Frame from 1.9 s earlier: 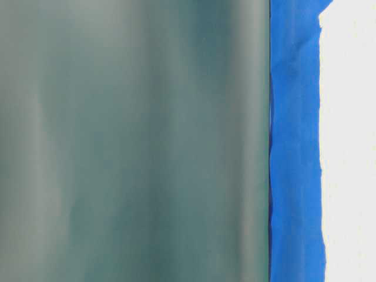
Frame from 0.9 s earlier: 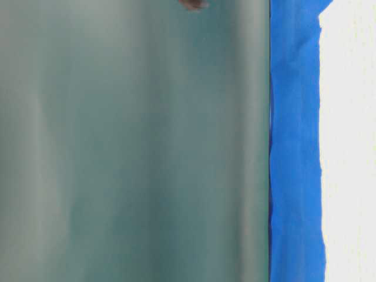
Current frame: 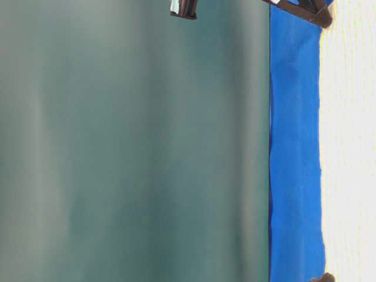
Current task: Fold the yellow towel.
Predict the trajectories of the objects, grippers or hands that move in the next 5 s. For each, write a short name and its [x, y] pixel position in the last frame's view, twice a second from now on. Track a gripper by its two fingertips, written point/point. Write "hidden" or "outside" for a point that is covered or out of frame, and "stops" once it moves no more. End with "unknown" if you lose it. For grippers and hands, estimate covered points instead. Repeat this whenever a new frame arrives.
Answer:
yellow checked towel: [349, 139] [348, 140] [342, 143] [335, 144] [327, 141] [358, 144] [364, 139] [370, 141] stops
left gripper: [331, 277]/[329, 276] [326, 274]/[324, 273] [298, 267]/[296, 266] [281, 268]/[279, 267] outside outside outside outside outside outside outside
right gripper: [330, 23]/[328, 25] [324, 22]/[322, 25] [296, 26]/[293, 29] [283, 23]/[280, 26] [278, 8]/[274, 11] outside outside outside outside outside outside

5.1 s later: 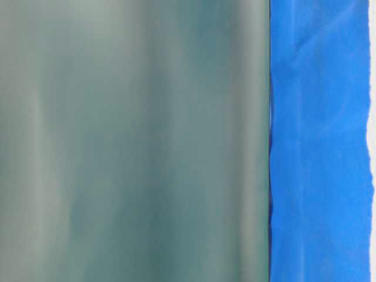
yellow checked towel: [372, 140] [370, 137] [342, 140] [315, 142] [306, 143] [302, 148] [301, 127] [298, 53] [298, 40] [322, 35] [326, 69]
left gripper: outside outside outside outside outside outside [271, 145]/[266, 141] [270, 22]/[264, 18] outside outside outside
right gripper: outside outside outside outside outside [237, 38]/[234, 40] [224, 81]/[221, 83] [220, 96]/[217, 98] [228, 87]/[225, 89] [235, 91]/[232, 94] [235, 110]/[232, 112]

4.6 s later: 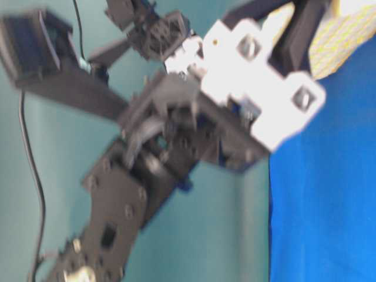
yellow checked towel: [326, 34] [326, 77] [326, 120] [333, 138] [337, 148] [337, 148] [337, 148] [337, 148] [336, 149] [327, 149] [324, 147]
left gripper: outside outside [374, 110]/[370, 103] [319, 164]/[306, 154] [283, 195]/[267, 186] [277, 192]/[269, 187] [283, 188]/[279, 185] [301, 182]/[299, 179] [295, 182]/[293, 179] [272, 178]/[270, 176] [274, 184]/[272, 180]
right gripper: [236, 92]/[233, 95] [235, 114]/[232, 116] [233, 136]/[230, 138] [220, 117]/[217, 119] [224, 106]/[220, 109] [254, 108]/[249, 111] [282, 110]/[278, 113] [302, 111]/[299, 114] [298, 110]/[295, 113] [273, 111]/[271, 115] [277, 99]/[273, 102]

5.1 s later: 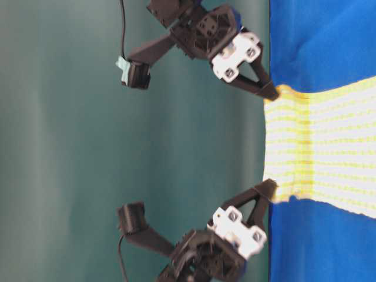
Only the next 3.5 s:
yellow checked towel: [323, 147] [345, 145] [358, 144] stops
left gripper: [276, 185]/[273, 182] [334, 209]/[329, 204] [369, 224]/[361, 218] outside [347, 247]/[339, 235] [303, 281]/[287, 259] outside outside
right gripper: [278, 95]/[274, 99] [330, 73]/[325, 77] [367, 59]/[363, 63] [375, 52]/[373, 65] [335, 30]/[326, 57] [272, 7]/[254, 37] outside outside

